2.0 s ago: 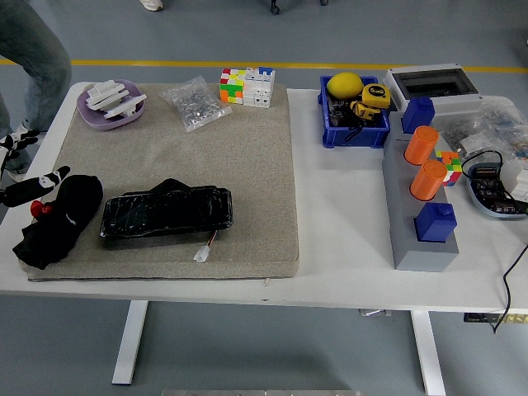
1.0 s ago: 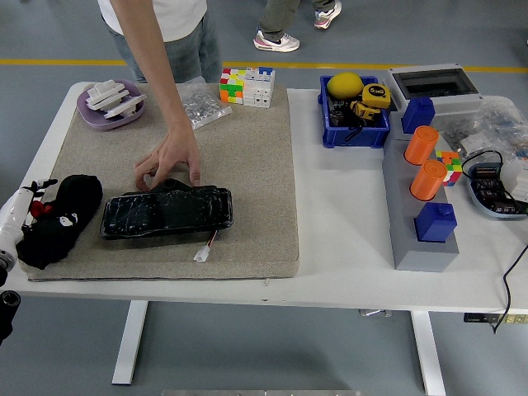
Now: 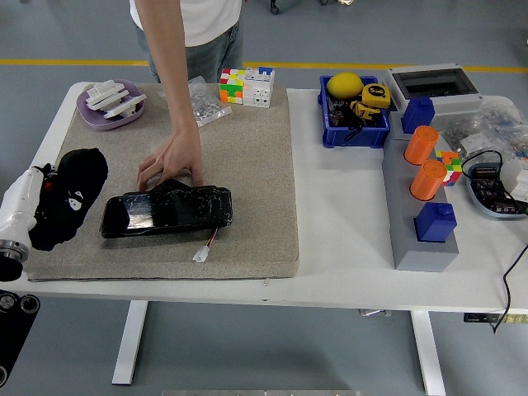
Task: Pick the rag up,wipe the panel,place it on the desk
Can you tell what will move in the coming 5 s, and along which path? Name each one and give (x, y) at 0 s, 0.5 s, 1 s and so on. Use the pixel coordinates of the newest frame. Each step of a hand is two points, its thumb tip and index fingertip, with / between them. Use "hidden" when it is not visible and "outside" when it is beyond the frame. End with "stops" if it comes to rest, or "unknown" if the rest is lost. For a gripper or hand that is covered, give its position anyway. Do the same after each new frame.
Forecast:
black rag with red patch: (68, 199) (97, 207) (134, 208) (172, 210) (204, 216) (203, 213) (170, 207) (130, 204) (95, 203) (95, 204) (131, 203)
left robot hand: (85, 199)/(59, 173) (112, 211)/(89, 180) (147, 213)/(130, 181) (185, 217)/(174, 182) (216, 224)/(209, 188) (215, 221)/(208, 186) (182, 213)/(171, 179) (143, 208)/(125, 176) (109, 206)/(87, 176) (110, 207)/(88, 177) (144, 207)/(125, 175)

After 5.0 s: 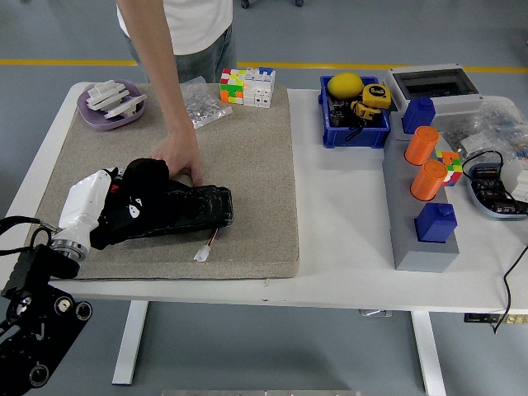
black rag with red patch: (131, 203) (178, 206) (212, 215) (200, 216) (151, 208) (112, 208) (97, 210) (119, 205) (157, 203) (197, 211) (216, 218)
left robot hand: (144, 207)/(125, 175) (191, 212)/(179, 178) (224, 223)/(217, 187) (213, 223)/(204, 188) (163, 215)/(149, 181) (126, 213)/(105, 181) (111, 215)/(90, 182) (132, 210)/(112, 177) (170, 209)/(156, 175) (210, 219)/(202, 183) (229, 227)/(222, 191)

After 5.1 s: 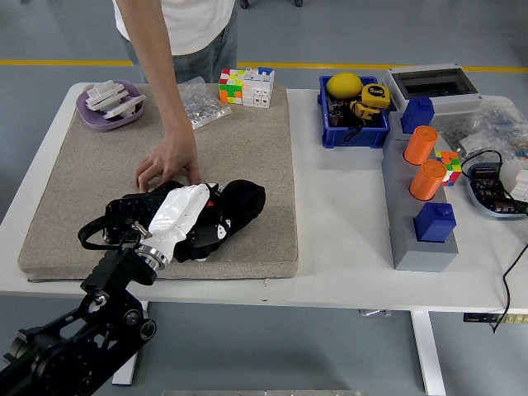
black rag with red patch: (219, 219) (182, 212) (150, 209) (102, 210) (70, 219) (68, 226) stops
left robot hand: (231, 229)/(225, 192) (196, 219)/(185, 182) (163, 215)/(148, 181) (117, 216)/(96, 185) (89, 223)/(65, 193) (86, 229)/(63, 200) (87, 228)/(65, 186) (78, 173)/(40, 142) (68, 121)/(60, 109) (37, 114)/(47, 108) (28, 119)/(37, 116)
human hand on the right: (196, 185)/(155, 188) (196, 186)/(153, 188) (196, 186)/(153, 188) (195, 185)/(154, 188) (194, 176)/(154, 182) (180, 114)/(155, 142) outside outside outside outside outside

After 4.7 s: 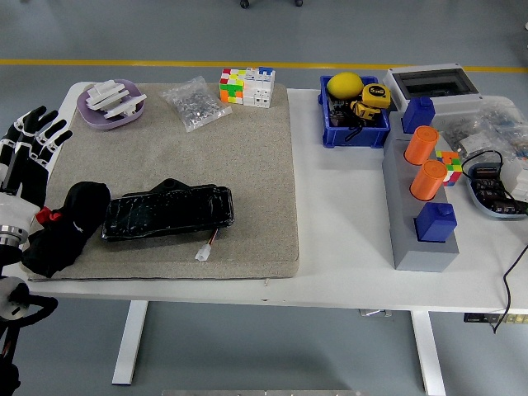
left robot hand: (35, 112)/(45, 108) (24, 123)/(31, 120) (31, 135)/(37, 132) (42, 134)/(48, 131) (48, 129)/(54, 126) (55, 127)/(61, 125) (55, 122)/(62, 119) (70, 127)/(75, 121) (66, 136)/(62, 125) (81, 180)/(65, 150) (90, 207)/(71, 170)

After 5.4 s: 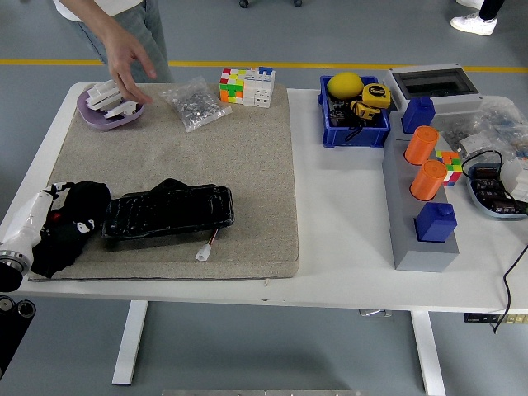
black rag with red patch: (67, 229) (68, 230) (64, 210) (98, 209) (138, 207) (179, 211) (210, 218) (199, 214) (158, 206) (120, 205) (107, 206)
left robot hand: (94, 224)/(74, 184) (88, 227)/(69, 194) (84, 208)/(64, 172) (116, 209)/(99, 173) (154, 209)/(140, 172) (195, 215)/(185, 177) (227, 223)/(223, 184) (216, 219)/(210, 180) (174, 209)/(161, 172) (136, 207)/(117, 172) (122, 207)/(102, 172)
human hand on the right: (154, 78)/(150, 102) (197, 185)/(151, 189) stops

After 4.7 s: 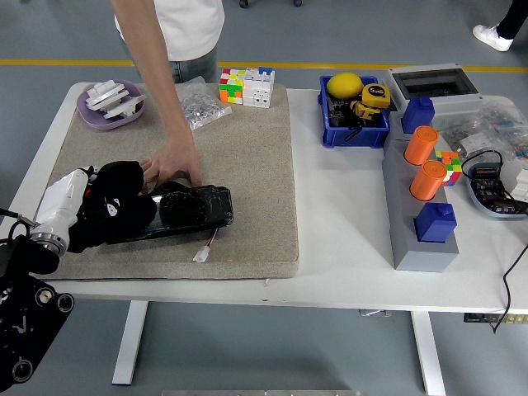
black rag with red patch: (106, 205) (108, 206) (127, 204) (166, 205) (201, 215) (213, 222) (188, 215) (147, 209) (115, 210) (118, 208) (152, 205)
left robot hand: (122, 207)/(101, 172) (123, 207)/(103, 172) (142, 206)/(124, 170) (181, 208)/(168, 171) (217, 220)/(210, 182) (229, 228)/(225, 189) (203, 220)/(194, 181) (162, 212)/(147, 176) (130, 211)/(112, 177) (133, 209)/(115, 174) (166, 206)/(151, 170)

